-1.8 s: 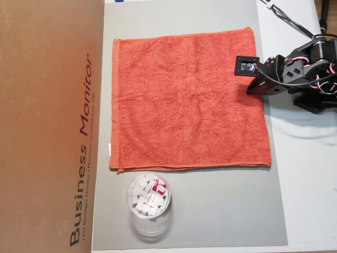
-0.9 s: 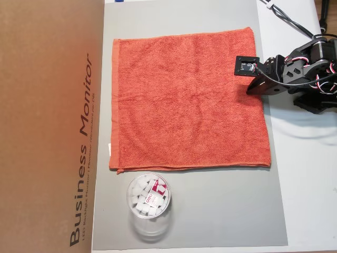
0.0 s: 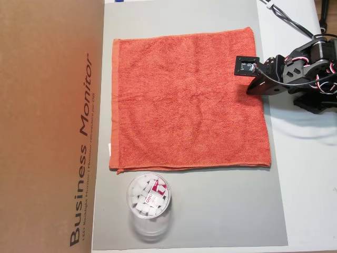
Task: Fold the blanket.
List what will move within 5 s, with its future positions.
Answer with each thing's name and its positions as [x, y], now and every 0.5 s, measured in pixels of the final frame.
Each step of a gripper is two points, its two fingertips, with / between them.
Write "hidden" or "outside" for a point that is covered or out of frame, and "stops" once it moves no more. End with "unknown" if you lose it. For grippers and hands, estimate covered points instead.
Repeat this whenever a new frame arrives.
gripper: [247, 92]/[247, 92] [247, 92]/[247, 92] [246, 89]/[246, 89] [247, 83]/[247, 83] [256, 74]/[256, 74] [260, 55]/[260, 55] [270, 35]/[270, 35] [268, 19]/[272, 17] [257, 17]/[270, 12] [251, 24]/[265, 20] [243, 27]/[256, 23]

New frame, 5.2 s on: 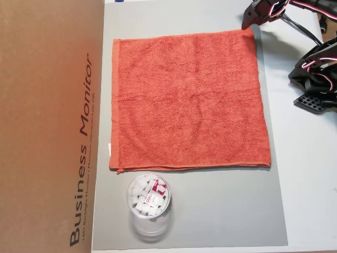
gripper: [243, 28]/[255, 24] [247, 36]/[259, 32] [240, 33]/[252, 29] [236, 42]/[248, 36] [237, 43]/[238, 43] [238, 44]/[238, 44] [238, 37]/[238, 37] [233, 28]/[233, 28] [219, 23]/[219, 23] [209, 26]/[209, 26] [188, 28]/[188, 27]

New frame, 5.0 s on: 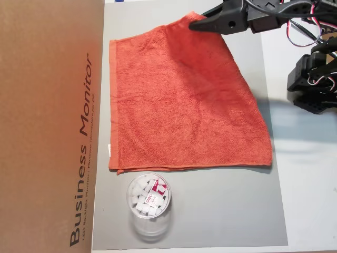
orange towel: [184, 100] [178, 109] [171, 117] [167, 121] stops
gripper: [188, 28]/[188, 27] [169, 51]/[169, 51] [155, 81]/[155, 81] [134, 102]/[134, 101] [131, 135]/[131, 135] [123, 144]/[123, 144] [127, 155]/[127, 155] [125, 158]/[125, 158] [126, 159]/[122, 153] [133, 173]/[126, 164] [135, 158]/[129, 147]

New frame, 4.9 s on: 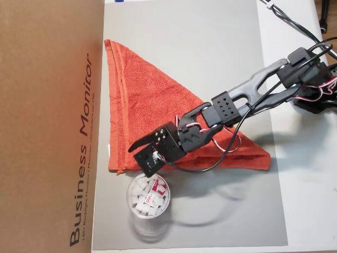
gripper: [135, 165]/[129, 154] [156, 139]/[151, 130] [182, 122]/[179, 113] [197, 117]/[196, 109] [226, 123]/[227, 116] [235, 120]/[231, 112] [238, 121]/[231, 117] [265, 136]/[251, 134] [271, 139]/[258, 139] [264, 158]/[252, 159] [266, 155]/[253, 156]

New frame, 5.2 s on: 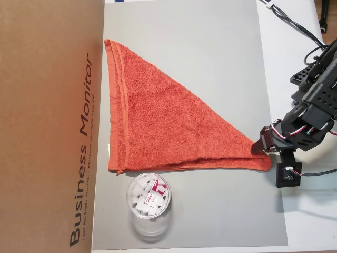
orange towel: [166, 122] [166, 122] [169, 123] [173, 125] [179, 127] [187, 129] [197, 130] [200, 126] [196, 117] [191, 107] [187, 97]
gripper: [267, 153]/[253, 153] [261, 153]/[248, 153] [256, 158]/[251, 158] [257, 158]/[256, 158] [274, 161]/[273, 161] [281, 167]/[280, 167] [294, 163]/[293, 163] [289, 153]/[288, 153] [270, 120]/[269, 119] [247, 78]/[246, 77] [219, 42]/[219, 40]

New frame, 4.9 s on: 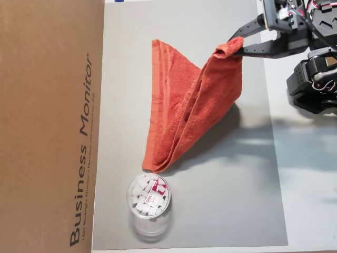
orange towel: [187, 99] [185, 89] [182, 83] [181, 83] [180, 84] stops
gripper: [225, 48]/[225, 47] [195, 27]/[195, 25] [175, 16]/[175, 15] [163, 17]/[164, 16] [161, 19]/[161, 19] [155, 23]/[156, 22] [154, 26]/[154, 24] [151, 32]/[154, 23] [155, 27]/[158, 17] [163, 24]/[163, 23] [175, 23]/[175, 23]

